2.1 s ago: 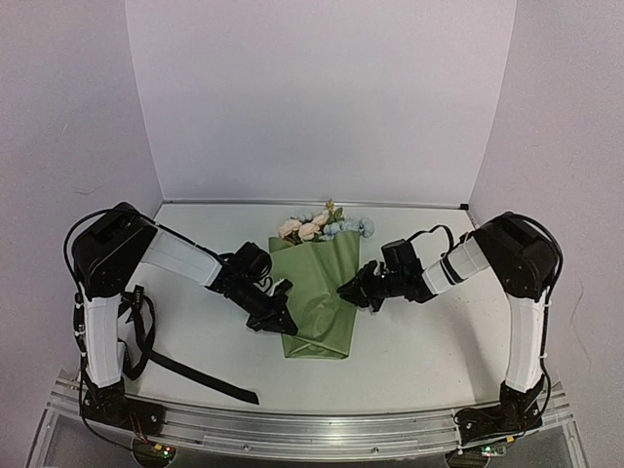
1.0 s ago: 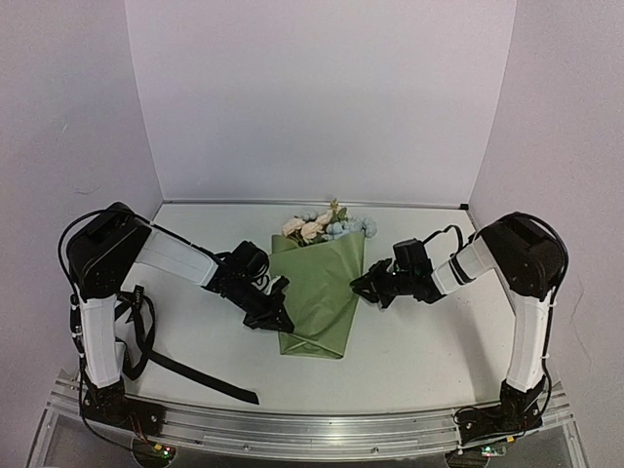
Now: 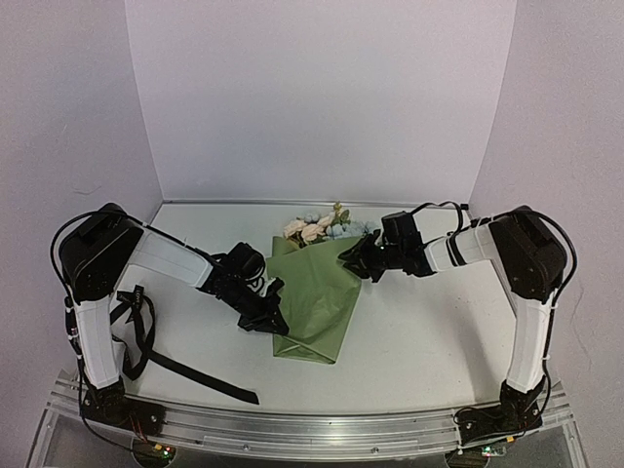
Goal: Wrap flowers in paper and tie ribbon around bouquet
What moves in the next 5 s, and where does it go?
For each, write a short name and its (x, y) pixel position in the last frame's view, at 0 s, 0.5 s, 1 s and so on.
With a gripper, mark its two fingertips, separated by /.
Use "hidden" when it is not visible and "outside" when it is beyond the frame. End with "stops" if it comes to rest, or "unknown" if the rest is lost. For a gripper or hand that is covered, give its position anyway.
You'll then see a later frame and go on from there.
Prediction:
left gripper: (288, 332)/(283, 334) (287, 332)/(283, 334) (287, 332)/(283, 334) (287, 332)/(283, 334) (286, 332)/(282, 334) (286, 332)/(282, 334) (286, 332)/(282, 334) (286, 332)/(282, 334) (295, 340)/(291, 342) (302, 346)/(297, 349) (298, 348)/(293, 351)
right gripper: (338, 257)/(344, 265) (354, 261)/(359, 268) (355, 252)/(360, 260) (368, 246)/(373, 254) (365, 245)/(371, 254) (347, 270)/(355, 279) (323, 319)/(332, 327) (316, 338)/(325, 347) (316, 339)/(325, 347) (317, 340)/(325, 348) (321, 346)/(328, 354)

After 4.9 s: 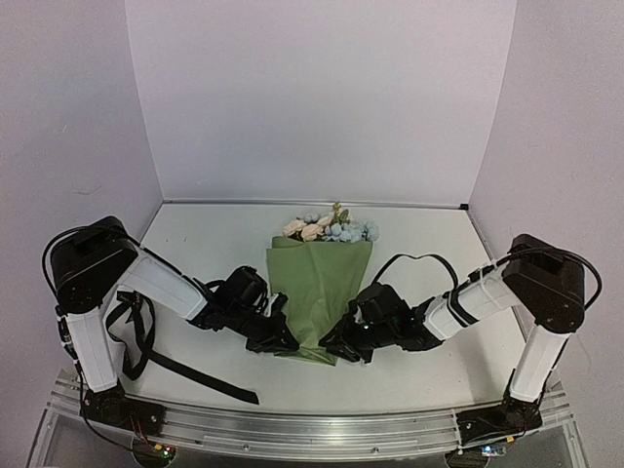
black printed ribbon: (156, 354) (156, 354) (156, 354) (156, 354) (156, 354) (156, 354) (165, 348) (165, 347) (165, 347) (165, 347) (173, 344)
left gripper: (298, 348)/(293, 351) (297, 347)/(292, 351) (271, 343)/(266, 347) (199, 330)/(192, 334) (153, 333)/(147, 337) (139, 356)/(134, 359) (178, 317)/(172, 321) (237, 268)/(232, 274) (224, 282)/(217, 287) (153, 319)/(143, 325) (161, 321)/(152, 326)
right gripper: (319, 343)/(327, 351) (330, 357)/(334, 364) (337, 359)/(341, 365) (339, 342)/(347, 350) (342, 332)/(352, 339) (346, 330)/(355, 334) (354, 314)/(362, 322) (362, 296)/(371, 311) (357, 308)/(372, 327) (348, 324)/(367, 343) (337, 326)/(358, 343)

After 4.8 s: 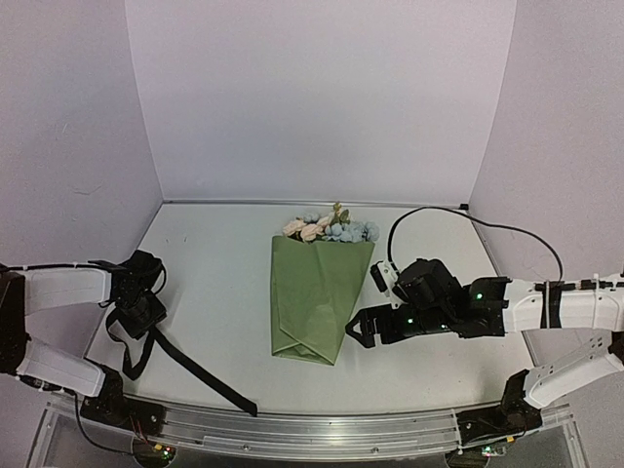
black printed ribbon: (165, 347) (183, 340) (199, 334) (215, 335) (220, 337) (223, 332) (236, 322) (255, 321) (267, 322) (272, 322) (286, 314)
left gripper: (144, 332)/(135, 337) (180, 308)/(173, 312) (212, 287)/(207, 290) (237, 285)/(232, 290) (242, 275)/(238, 280) (236, 269)/(230, 277) (223, 272)/(208, 286) (213, 296)/(187, 300) (218, 292)/(189, 292) (218, 304)/(196, 305) (197, 282)/(185, 285)
right gripper: (346, 328)/(366, 346) (327, 323)/(349, 340) (308, 321)/(332, 336) (255, 337)/(279, 351) (234, 344)/(251, 360) (246, 346)/(257, 359) (292, 346)/(300, 356) (353, 330)/(363, 346) (380, 320)/(389, 339) (387, 319)/(397, 337) (404, 305)/(411, 323)

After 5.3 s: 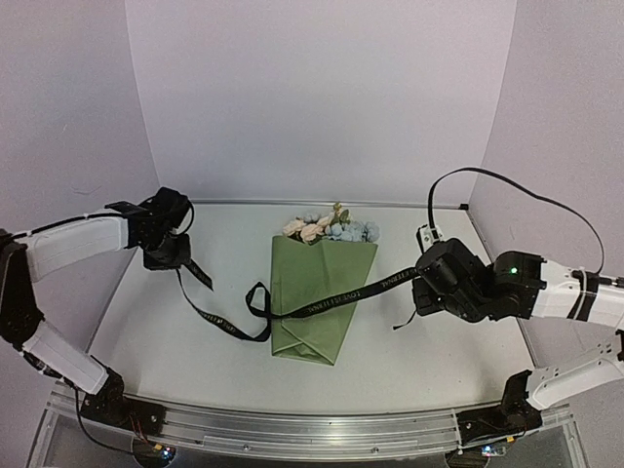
black printed ribbon: (294, 308) (317, 312) (328, 321) (328, 335) (321, 341) stops
left gripper: (183, 264)/(176, 268) (144, 240)/(137, 245) (126, 245)/(120, 251) (130, 280)/(124, 285) (143, 280)/(113, 307) (176, 245)/(134, 276) (258, 252)/(231, 269) (287, 262)/(259, 274) (303, 272)/(273, 281) (293, 279)/(282, 281) (291, 266)/(281, 268)
right gripper: (414, 295)/(419, 313) (485, 282)/(487, 299) (515, 285)/(521, 297) (507, 304)/(521, 307) (492, 314)/(534, 308) (467, 295)/(516, 304) (395, 291)/(432, 307) (361, 286)/(390, 302) (336, 282)/(361, 298) (335, 284)/(359, 295) (332, 274)/(355, 284)

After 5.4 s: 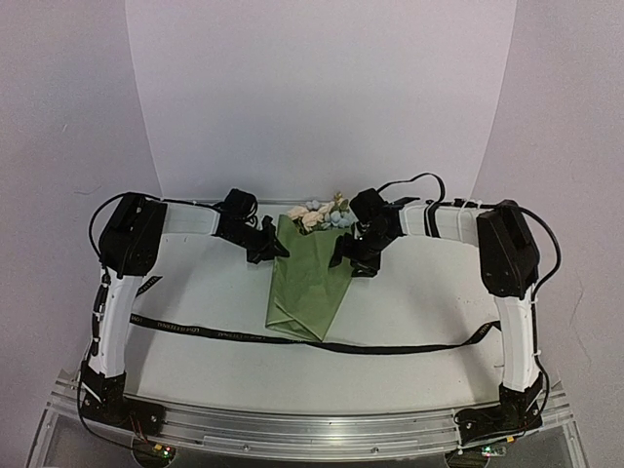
bouquet in green paper: (312, 266) (313, 266) (311, 266) (312, 268) (309, 277) (308, 291) (312, 295) (317, 296) stops
left gripper: (289, 255)/(281, 256) (289, 257)/(281, 257) (289, 257)/(281, 257) (287, 263)/(279, 264) (284, 272)/(276, 273) (283, 286)/(274, 286) (257, 279)/(241, 289) (226, 270)/(202, 291) (160, 292)/(135, 327) (161, 304)/(141, 331) (161, 307)/(148, 323)
right gripper: (330, 266)/(352, 275) (335, 276)/(366, 288) (341, 270)/(348, 274) (343, 268)/(346, 272) (343, 274)/(346, 279) (344, 288)/(347, 293) (368, 297)/(385, 305) (396, 304)/(429, 316) (433, 322)/(470, 342) (453, 333)/(485, 354) (460, 336)/(480, 351)

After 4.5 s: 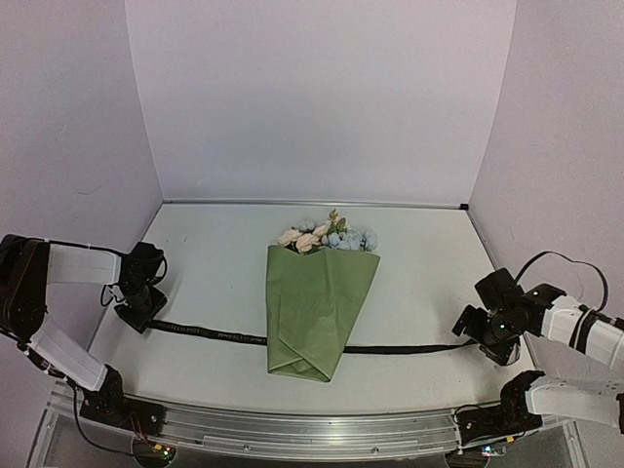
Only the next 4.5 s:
black printed ribbon: (318, 343) (321, 343) (324, 342) (325, 319) (328, 299) (343, 297) (359, 296) (370, 299) (366, 300) (360, 300)
left gripper: (161, 305)/(141, 331) (161, 307)/(148, 322) (162, 307)/(155, 312) (168, 287)/(161, 292) (176, 268)/(171, 273) (232, 241)/(227, 247) (292, 222)/(288, 228) (376, 290)/(371, 296) (376, 309)/(370, 313) (375, 323)/(368, 326)
right gripper: (454, 333)/(487, 355) (460, 336)/(479, 350) (465, 337)/(472, 344) (458, 309)/(465, 314) (452, 283)/(458, 288) (446, 275)/(452, 281) (439, 268)/(445, 274) (428, 268)/(434, 274) (417, 257)/(423, 262) (404, 247)/(410, 252)

